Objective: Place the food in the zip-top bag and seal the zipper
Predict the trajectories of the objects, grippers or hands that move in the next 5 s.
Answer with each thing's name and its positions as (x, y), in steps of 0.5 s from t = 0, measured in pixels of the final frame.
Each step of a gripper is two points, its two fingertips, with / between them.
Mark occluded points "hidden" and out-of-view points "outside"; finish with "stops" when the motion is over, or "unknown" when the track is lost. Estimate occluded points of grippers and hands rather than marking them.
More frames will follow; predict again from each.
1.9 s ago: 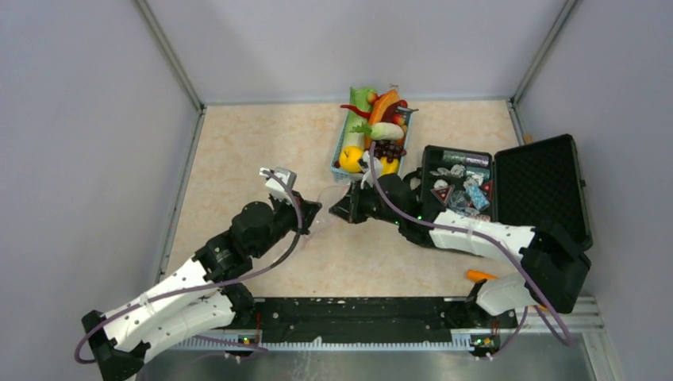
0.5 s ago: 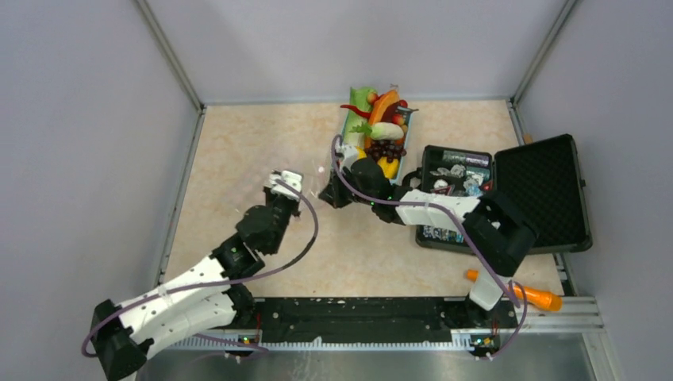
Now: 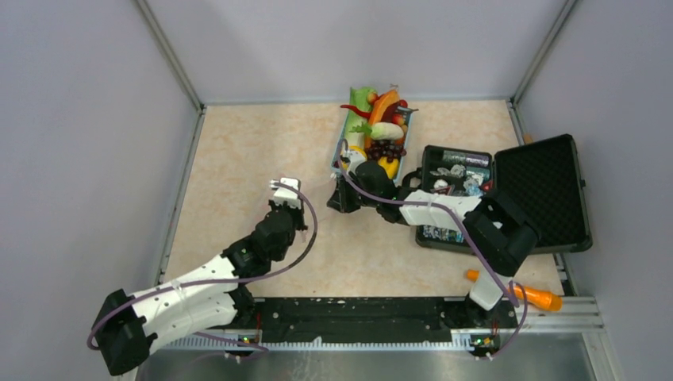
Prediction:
yellow apple: (351, 159) (351, 159) (351, 159) (351, 159) (351, 159) (351, 159) (351, 159) (351, 159) (354, 158) (355, 160) (333, 190)
robot's right gripper: (328, 204)/(330, 203) (328, 201)/(335, 199) (340, 215)/(340, 214) (340, 211)/(340, 211) (333, 208)/(340, 206) (337, 189)/(352, 186) (342, 159)/(366, 162) (341, 152)/(365, 155) (345, 155)/(364, 156) (352, 154)/(369, 155) (327, 185)/(341, 184)

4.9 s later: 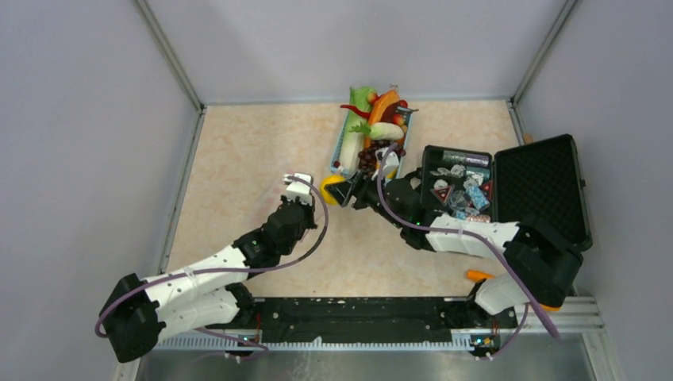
clear zip-top bag with pink dots: (293, 201) (293, 201) (291, 201) (291, 201) (291, 202) (294, 204) (297, 206) (299, 207) (300, 209) stops
yellow apple: (333, 189) (329, 198) (328, 195) (343, 219) (385, 255) (431, 276) (435, 273) (430, 280) (425, 285) (401, 262) (360, 225)
robot's left gripper: (313, 200)/(313, 200) (314, 199)/(314, 199) (315, 198)/(315, 198) (313, 196)/(313, 196) (313, 198)/(313, 198) (317, 204)/(317, 204) (320, 205)/(320, 205) (320, 206)/(320, 206) (324, 215)/(324, 215) stops
robot's right gripper: (329, 185)/(343, 184) (324, 196)/(338, 194) (317, 193)/(335, 188) (314, 192)/(335, 185) (345, 211)/(367, 206) (389, 245)/(417, 245) (429, 263)/(464, 267) (421, 271)/(451, 278) (404, 276)/(434, 281) (396, 266)/(416, 268) (342, 210)/(359, 210)

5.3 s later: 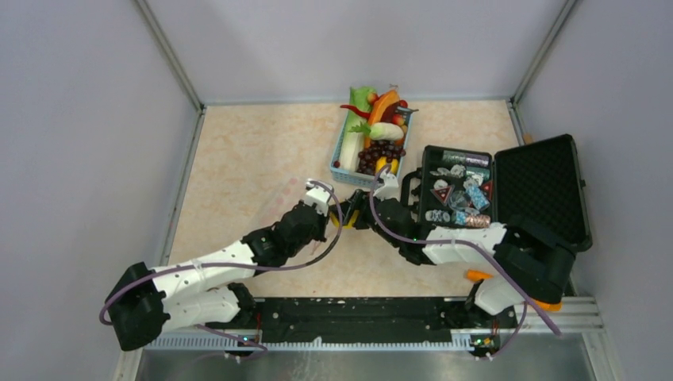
clear zip-top bag with pink dots: (299, 213) (293, 213) (297, 212) (302, 211) (310, 208) (318, 206) (324, 206) (330, 204) (334, 203) (328, 207) (320, 212)
yellow apple: (343, 215) (339, 212) (339, 211) (343, 207) (348, 200) (349, 202) (347, 208) (346, 205) (343, 200) stops
robot's left gripper: (329, 217)/(329, 217) (327, 215)/(327, 215) (328, 208)/(328, 208) (327, 206)/(327, 206) (335, 208)/(335, 208) (335, 206)/(335, 206) (343, 199)/(343, 199) stops
robot's right gripper: (333, 206)/(349, 206) (329, 207)/(344, 205) (325, 214)/(340, 205) (332, 206)/(346, 190) (336, 199)/(351, 183) (337, 203)/(351, 185) (329, 215)/(341, 195) (327, 207)/(341, 190) (332, 194)/(344, 189) (327, 187)/(340, 186) (324, 196)/(336, 184)

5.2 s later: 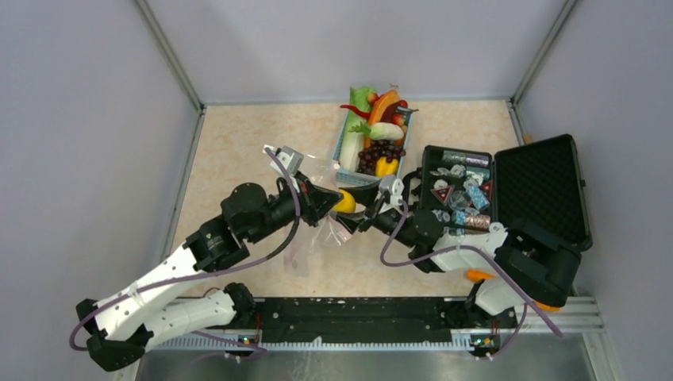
clear zip-top bag with pink dots: (316, 215) (333, 202) (336, 200) (338, 200) (337, 202) (345, 203) (354, 204) (367, 211) (352, 238) (337, 250) (333, 246)
yellow apple: (341, 202) (349, 199) (343, 197) (341, 194) (349, 194) (355, 198) (365, 200) (385, 200) (353, 211) (330, 217) (318, 216)
robot's left gripper: (342, 194)/(342, 194) (342, 195)/(342, 195) (348, 198)/(348, 198) (349, 199)/(349, 199) (342, 190)/(342, 190) (341, 190)/(341, 190) (374, 193)/(374, 193) (385, 195)/(385, 195) (343, 201)/(343, 201) (313, 213)/(313, 213) (301, 216)/(301, 216)
robot's right gripper: (326, 208)/(337, 190) (333, 209)/(345, 186) (327, 212)/(337, 188) (328, 200)/(341, 181) (331, 193)/(341, 180) (324, 194)/(338, 183) (350, 198)/(365, 188) (368, 201)/(385, 190) (337, 211)/(354, 199) (314, 218)/(330, 209) (299, 212)/(315, 203)

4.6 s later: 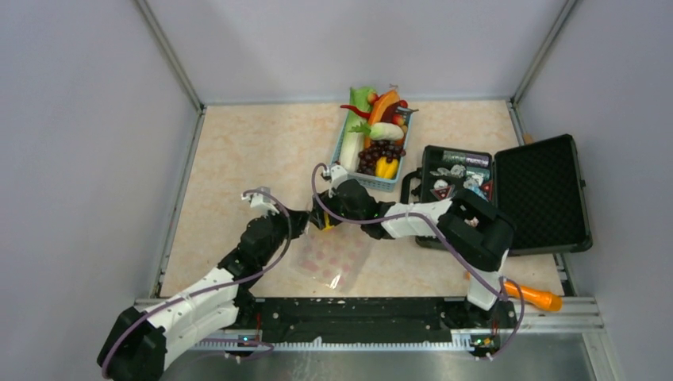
clear zip-top bag with pink dots: (334, 249) (333, 245) (331, 243) (329, 241) (329, 240) (329, 240) (329, 237) (328, 233) (327, 231) (327, 229) (321, 211)
yellow apple: (326, 217) (316, 217) (308, 218) (304, 219) (301, 220) (300, 219) (298, 219) (295, 218) (293, 217) (291, 216) (294, 195)
robot's left gripper: (310, 212)/(310, 212) (298, 218)/(298, 218) (292, 223)/(292, 223) (287, 225)/(287, 225) (285, 226)/(285, 226) (284, 227)/(284, 227) (284, 228)/(284, 228) (284, 229)/(284, 229) (284, 229)/(284, 229) (284, 229)/(284, 229) (284, 206)/(284, 206)
robot's right gripper: (310, 216)/(326, 207) (298, 213)/(314, 204) (290, 215)/(306, 205) (286, 219)/(306, 205) (283, 210)/(303, 197) (314, 206)/(325, 204) (314, 217)/(321, 216) (311, 216)/(318, 214) (308, 218)/(313, 217) (306, 219)/(307, 219) (313, 199)/(313, 199)

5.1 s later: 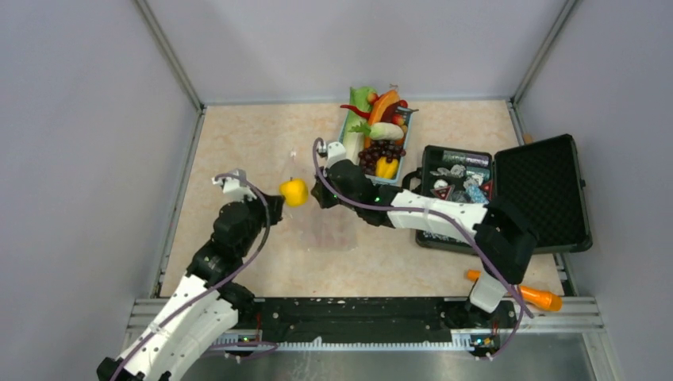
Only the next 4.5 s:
clear zip-top bag with pink dots: (320, 208) (307, 179) (296, 166) (293, 175) (294, 192) (294, 210) (293, 211) (292, 210) (294, 205) (297, 204)
yellow apple: (294, 192) (305, 189) (289, 190) (278, 202) (277, 217) (277, 233) (276, 233) (276, 230) (276, 223) (278, 223)
robot's left gripper: (282, 197)/(282, 197) (271, 166)/(271, 166) (267, 150)/(267, 150) (284, 176)/(284, 176) (294, 202)/(305, 203) (305, 206)/(319, 209) (301, 206)/(312, 208) (298, 202)/(298, 202) (294, 194)/(294, 194) (304, 201)/(304, 201)
robot's right gripper: (312, 192)/(312, 192) (323, 168)/(323, 168) (325, 148)/(325, 148) (324, 187)/(324, 187) (331, 205)/(331, 205) (327, 206)/(327, 206) (322, 201)/(322, 201) (323, 200)/(323, 200) (328, 203)/(343, 199) (371, 163)/(390, 164)

